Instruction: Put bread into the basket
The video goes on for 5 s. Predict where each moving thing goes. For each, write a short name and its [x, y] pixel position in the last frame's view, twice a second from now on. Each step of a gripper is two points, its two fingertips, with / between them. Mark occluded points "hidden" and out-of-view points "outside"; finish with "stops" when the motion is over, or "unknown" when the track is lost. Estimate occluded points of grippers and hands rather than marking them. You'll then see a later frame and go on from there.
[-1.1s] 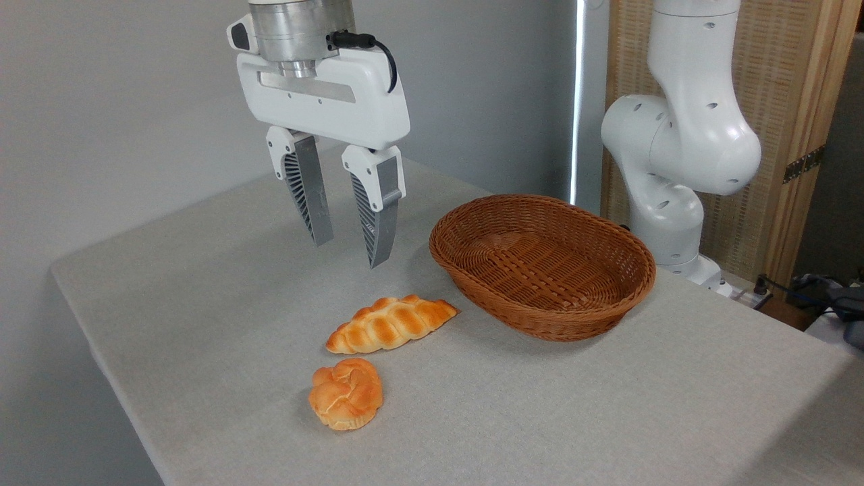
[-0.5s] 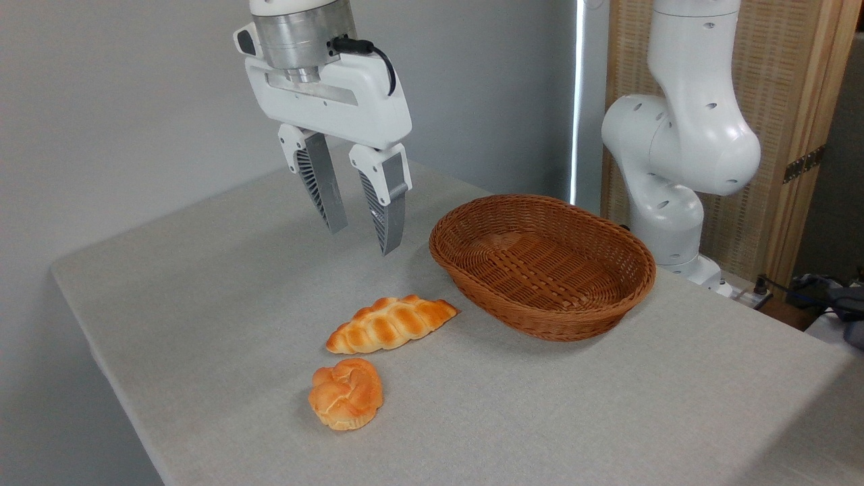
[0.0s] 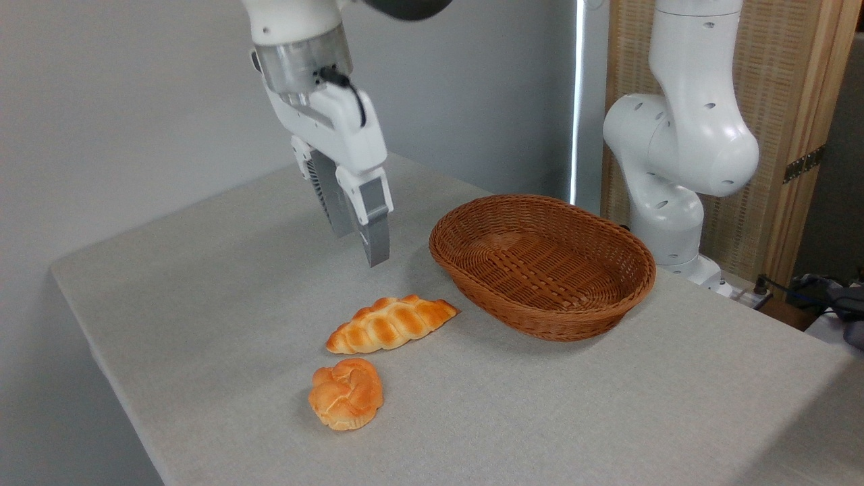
long croissant bread: [390, 324] [390, 324] [390, 324] [388, 326] [378, 332] [378, 333] [381, 319] [401, 257] [442, 227] [474, 220] [488, 225]
white two-finger gripper: [344, 235]/[379, 263] [396, 265]/[415, 292] [426, 281]/[432, 319] [400, 305]/[406, 343] [386, 313]/[389, 347] [385, 325]/[387, 341] [389, 314]/[390, 324] [408, 250]/[412, 258] [449, 220]/[453, 227] [480, 215]/[484, 222] [493, 221]/[497, 229]

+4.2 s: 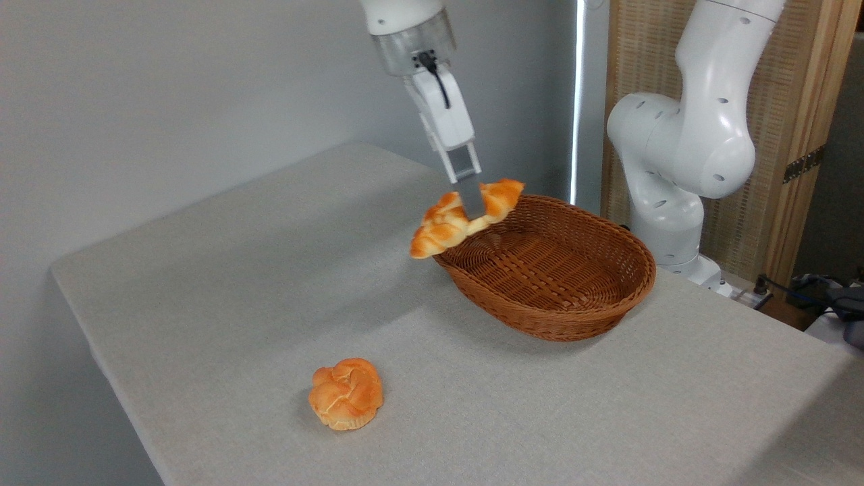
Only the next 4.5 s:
long croissant bread: [466, 217] [480, 222] [494, 227] [508, 232] [521, 251] [530, 263] stops
white two-finger gripper: [473, 211]/[477, 217] [485, 217]/[490, 225] [498, 224]/[503, 232] [510, 231]/[516, 239] [490, 216]/[502, 234] [451, 197]/[470, 225] [373, 190]/[401, 223] [313, 202]/[350, 234] [307, 211]/[350, 240] [302, 220]/[350, 247]

